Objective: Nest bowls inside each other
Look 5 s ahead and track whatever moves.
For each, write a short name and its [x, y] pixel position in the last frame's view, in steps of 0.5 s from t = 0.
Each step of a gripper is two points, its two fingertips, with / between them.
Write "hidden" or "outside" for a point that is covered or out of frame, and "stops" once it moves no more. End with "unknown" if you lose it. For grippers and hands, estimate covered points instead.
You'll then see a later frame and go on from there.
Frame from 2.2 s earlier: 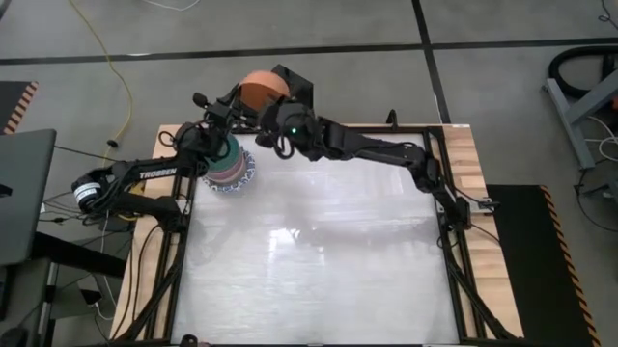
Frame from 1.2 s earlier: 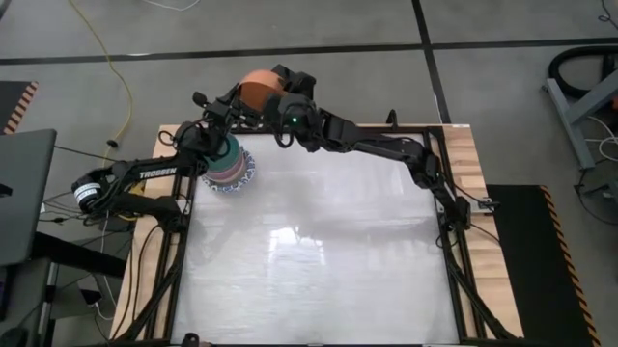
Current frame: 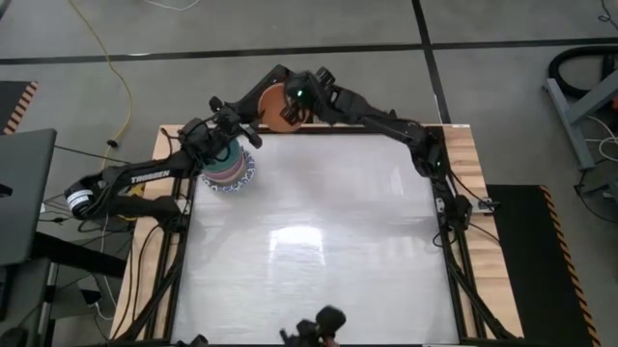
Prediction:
orange bowl: [281, 107] [265, 119] [250, 130] [236, 132] [229, 129] [225, 135] [221, 141] [223, 144] [222, 144] [220, 146] [216, 147]
robot's left gripper: [251, 99]/[264, 111] [253, 149]/[254, 166] [224, 198]/[214, 215] [213, 196]/[204, 214] [214, 198]/[205, 215] [214, 199]/[205, 216] [214, 200]/[206, 217] [215, 201]/[206, 218] [215, 200]/[207, 217] [215, 199]/[208, 216] [216, 194]/[211, 211]
robot's right gripper: [295, 90]/[295, 90] [288, 96]/[288, 96] [259, 118]/[259, 118] [242, 116]/[242, 116] [239, 116]/[239, 116] [235, 128]/[235, 128] [234, 121]/[234, 121] [233, 130]/[233, 130] [234, 131]/[234, 131] [232, 131]/[235, 129] [229, 126]/[233, 121]

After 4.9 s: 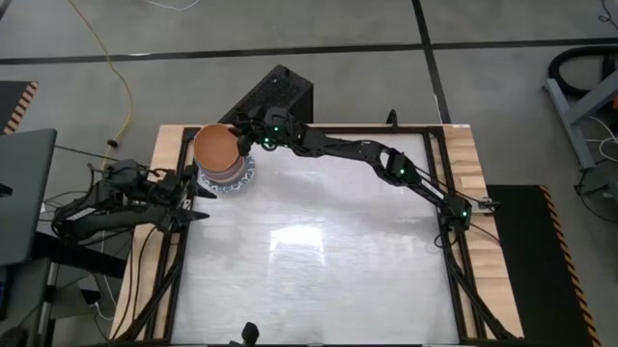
robot's left gripper: [216, 198]/[208, 215] [216, 184]/[216, 199] [216, 184]/[216, 199] [197, 146]/[209, 157] [198, 133]/[204, 136] [211, 127]/[211, 127] [217, 124]/[217, 124] [220, 125]/[220, 125] [219, 139]/[219, 139] [192, 155]/[192, 155] [194, 164]/[194, 164]
robot's right gripper: [229, 128]/[234, 123] [228, 129]/[230, 124] [235, 134]/[237, 130] [230, 129]/[232, 125] [234, 124]/[237, 119] [248, 117]/[250, 110] [254, 123]/[257, 116] [254, 126]/[257, 119] [284, 145]/[284, 138] [347, 161]/[346, 153] [354, 177]/[354, 170]

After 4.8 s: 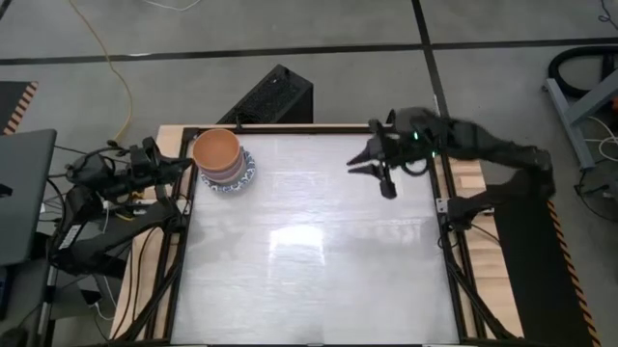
robot's left gripper: [193, 160]/[193, 160] [203, 174]/[203, 174] [221, 174]/[221, 174] [233, 189]/[233, 189] [240, 217]/[240, 217] [239, 221]/[239, 221] [238, 225]/[238, 225] [238, 224]/[238, 224] [240, 222]/[240, 222] [240, 225]/[240, 225] [229, 246]/[229, 246]
robot's right gripper: [347, 174]/[346, 166] [374, 179]/[373, 172] [384, 189]/[383, 183] [380, 199]/[380, 193] [380, 216]/[380, 210] [414, 186]/[413, 179] [414, 199]/[412, 192] [396, 217]/[394, 210] [389, 220]/[388, 215] [389, 221]/[388, 215] [395, 231]/[392, 224]

